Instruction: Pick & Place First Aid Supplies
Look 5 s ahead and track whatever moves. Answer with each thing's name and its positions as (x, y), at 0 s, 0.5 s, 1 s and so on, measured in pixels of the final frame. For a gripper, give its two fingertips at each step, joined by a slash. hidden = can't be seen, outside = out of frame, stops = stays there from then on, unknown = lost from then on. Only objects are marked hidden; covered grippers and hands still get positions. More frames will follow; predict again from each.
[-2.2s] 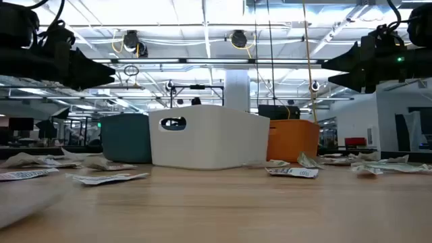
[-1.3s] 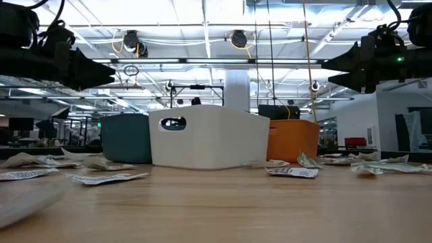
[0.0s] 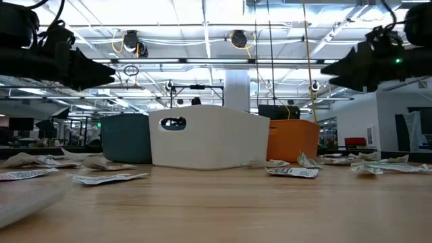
robot's right gripper: (323, 59)/(332, 67) (315, 37)/(329, 44) (307, 41)/(322, 50) (313, 58)/(331, 74) (350, 82)/(367, 91) (363, 87)/(366, 95) (361, 62)/(347, 75) (395, 54)/(367, 70) (402, 108)/(371, 110) (408, 159)/(375, 147) (398, 168)/(377, 158)

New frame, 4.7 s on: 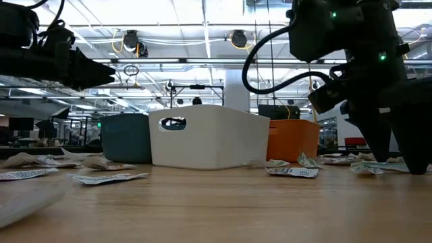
green-printed bandage packet: (394, 167) (396, 166) (398, 145) (396, 99) (358, 87) (312, 98) hidden hidden hidden hidden hidden
green-printed bandage packet: (367, 170) (372, 171) (375, 173) stops
robot's right gripper: (411, 168)/(378, 153) (390, 166)/(378, 161) (395, 152)/(394, 152) (387, 91)/(387, 91) (350, 86)/(350, 86) (308, 98)/(308, 98) (287, 112)/(288, 112) (282, 135)/(282, 135) (286, 145)/(288, 144) (275, 121)/(284, 119) (289, 92)/(304, 92)

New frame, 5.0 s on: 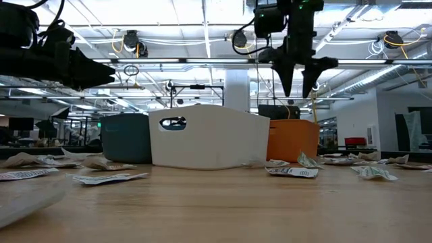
green-printed bandage packet: (429, 171) (429, 171) (429, 171) (429, 171) (429, 171) hidden (424, 126) (399, 102) (335, 99) (298, 110) hidden
robot's right gripper: (289, 92)/(304, 92) (316, 90)/(333, 89) (368, 87)/(388, 85) (413, 100)/outside outside outside outside (389, 93)/(389, 93) (335, 98)/(335, 98) (293, 110)/(293, 110) (278, 129)/(278, 129)

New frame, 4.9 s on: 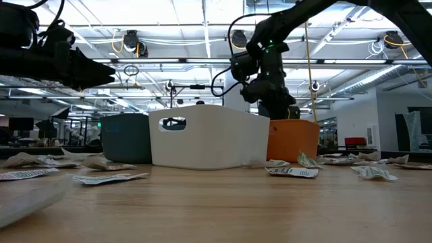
green-printed bandage packet: (375, 173) (375, 173) (375, 173) (375, 173) (375, 173) (375, 173) (375, 173) (375, 173) (373, 173) (366, 164) (343, 119)
robot's right gripper: (280, 125)/(280, 125) (282, 139)/(283, 139) (278, 124)/(284, 124) (285, 103)/(291, 104) (296, 89)/(290, 93) (325, 76)/(302, 82) (357, 78)/(323, 83) (383, 129)/(343, 129) (387, 170)/(347, 167) (371, 173)/(370, 173) (342, 115)/(342, 115)

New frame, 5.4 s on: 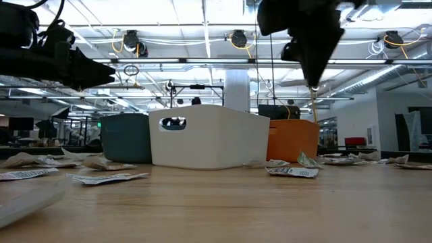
green-printed bandage packet: (306, 84) (289, 80) (287, 92) (286, 99) hidden hidden hidden hidden hidden hidden hidden
robot's right gripper: (310, 85)/(310, 85) (292, 81)/(292, 81) (284, 92)/(284, 92) (282, 109)/(282, 109) (278, 131)/(278, 131) (277, 133)/(282, 134) (280, 121)/(287, 122) (291, 107)/(302, 109) (290, 104)/(305, 106) (299, 105)/(317, 105) (296, 128)/(315, 130)

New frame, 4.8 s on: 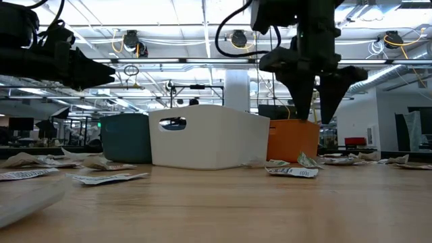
green-printed bandage packet: (308, 161) (310, 163) (308, 165) (322, 161) (317, 107) (304, 104) (290, 101) (283, 114) hidden hidden hidden
robot's right gripper: (305, 120)/(323, 120) (305, 156)/(324, 155) (306, 162)/(320, 161) (333, 164)/(333, 164) (327, 107)/(327, 107) (311, 88)/(311, 88) (295, 99)/(295, 99) (290, 110)/(290, 110) (285, 137)/(285, 136) (285, 138)/(289, 137) (288, 119)/(291, 120)

